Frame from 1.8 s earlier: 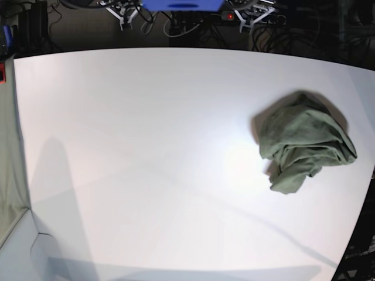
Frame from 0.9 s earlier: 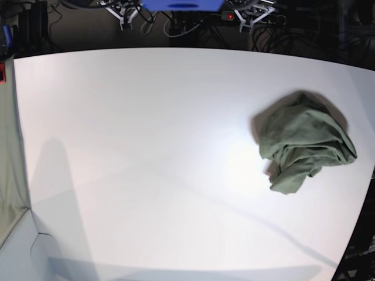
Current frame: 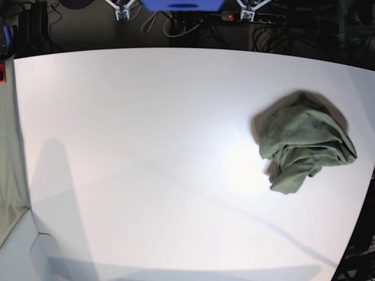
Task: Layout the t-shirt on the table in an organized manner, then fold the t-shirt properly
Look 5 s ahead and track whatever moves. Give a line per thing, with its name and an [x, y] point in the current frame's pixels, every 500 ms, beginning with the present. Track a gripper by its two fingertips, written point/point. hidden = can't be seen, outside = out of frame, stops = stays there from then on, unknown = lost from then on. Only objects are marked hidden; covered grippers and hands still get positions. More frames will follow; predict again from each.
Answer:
green t-shirt: [305, 140] [305, 140] [305, 140] [305, 140] [305, 140] [305, 140] [305, 140] [305, 140] [305, 138] [309, 130] [312, 122]
robot's left gripper: [244, 3]/[244, 3] [266, 22]/[266, 22] [277, 45]/[277, 45] [317, 79]/[316, 79] [359, 99]/[342, 108] [355, 112]/[339, 122] [339, 125]/[332, 130] [337, 126]/[336, 126] [342, 130]/[342, 130] [359, 105]/[358, 105] [354, 85]/[354, 85]
robot's right gripper: [130, 1]/[130, 1] [113, 17]/[112, 17] [104, 51]/[103, 51] [146, 79]/[146, 79] [195, 97]/[179, 103] [203, 105]/[187, 113] [202, 102]/[186, 109] [201, 103]/[186, 110] [203, 105]/[188, 112] [239, 112]/[219, 123] [279, 103]/[262, 118]

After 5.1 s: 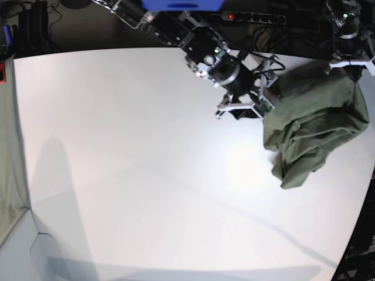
green t-shirt: [313, 120] [312, 120] [312, 119] [311, 119] [309, 118] [306, 119] [275, 126] [225, 134] [200, 137] [199, 137] [214, 134]
robot's left gripper: [354, 83]/[354, 83] [353, 83]/[353, 83] [347, 83]/[347, 84] [337, 86]/[337, 86] [328, 77]/[328, 77] [316, 81]/[316, 81] [315, 97]/[302, 104] [305, 139]/[291, 146] [263, 164]/[246, 169] [258, 162]/[241, 168] [290, 164]/[290, 164]
robot's right gripper: [281, 102]/[264, 117] [273, 90]/[259, 105] [274, 85]/[260, 100] [286, 80]/[273, 96] [278, 79]/[269, 91] [269, 92]/[268, 93] [241, 114]/[240, 115] [134, 148]/[132, 148] [134, 138]/[127, 138] [134, 132]/[124, 133] [125, 133]/[116, 134]

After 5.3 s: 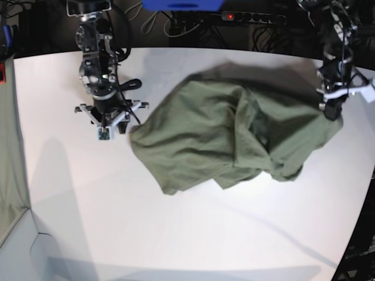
green t-shirt: [230, 131] [249, 115] [249, 115] [249, 115] [249, 115] [245, 116] [214, 127] [189, 135] [182, 136] [188, 137] [205, 140]
robot's left gripper: [332, 118]/[332, 119] [315, 57]/[314, 59] [329, 67]/[323, 81] [353, 97]/[348, 112] [339, 106]/[328, 120] [329, 100]/[318, 112] [319, 94]/[309, 107] [306, 121]/[296, 133] [270, 164]/[256, 174] [250, 163]/[244, 166] [322, 158]/[321, 159]
robot's right gripper: [125, 133]/[115, 134] [126, 133]/[117, 133] [125, 129]/[115, 129] [163, 177]/[141, 182] [183, 177]/[162, 185] [169, 176]/[165, 178] [109, 198]/[108, 198] [66, 205]/[65, 204] [73, 171]/[72, 170] [72, 170]/[71, 169] [51, 184]/[50, 184]

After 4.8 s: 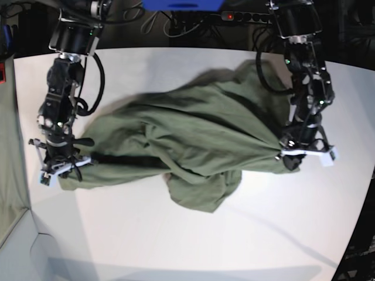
green t-shirt: [195, 138] [220, 143] [215, 141] [215, 141] [215, 141] [215, 141] [217, 143] [223, 144] [226, 143] stops
robot's left gripper: [288, 169]/[287, 170] [340, 136]/[339, 138] [317, 112]/[316, 113] [324, 116]/[320, 124] [327, 165]/[322, 174] [267, 193]/[256, 196] [283, 186]/[273, 189] [308, 179]/[298, 182] [301, 177]/[290, 180] [294, 169]/[284, 173] [294, 161]/[283, 164]
robot's right gripper: [66, 177]/[65, 177] [47, 187]/[46, 187] [57, 163]/[56, 163] [56, 156]/[48, 152] [55, 146]/[47, 143] [53, 142]/[45, 138] [52, 141]/[44, 137] [64, 145]/[55, 142] [87, 141]/[75, 139] [100, 144]/[85, 141] [120, 152]/[95, 147]

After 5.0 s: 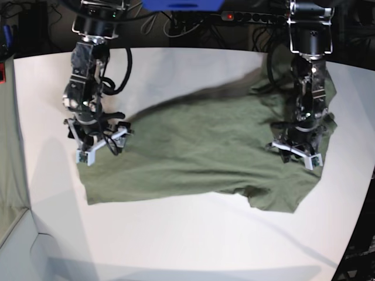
green t-shirt: [226, 143] [226, 143] [230, 143] [247, 142] [246, 142] [246, 142] [246, 142] [241, 143] [232, 145] [229, 144] [229, 144]
robot's right gripper: [120, 152]/[95, 147] [125, 155]/[103, 148] [128, 177]/[127, 177] [179, 163]/[178, 164] [177, 187]/[160, 197] [175, 174]/[159, 183] [169, 171]/[163, 175] [149, 192]/[147, 192] [119, 185]/[117, 185] [114, 181]/[112, 181] [114, 181]/[112, 182]

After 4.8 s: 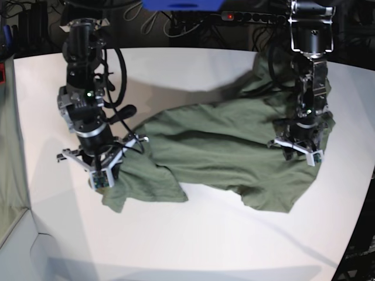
robot's left gripper: [296, 156]/[286, 159] [296, 156]/[286, 159] [296, 156]/[286, 160] [297, 166]/[287, 170] [309, 201]/[298, 205] [314, 140]/[304, 144] [325, 127]/[313, 131] [342, 97]/[327, 105] [336, 86]/[322, 95] [338, 79]/[326, 88] [329, 80]/[318, 89]
robot's right gripper: [114, 181]/[112, 181] [114, 182]/[112, 182] [115, 178]/[113, 179] [120, 181]/[118, 181] [125, 189]/[112, 192] [115, 164]/[99, 168] [124, 143]/[104, 148] [128, 129]/[104, 136] [128, 123]/[104, 130] [128, 121]/[104, 127] [128, 120]/[104, 127]

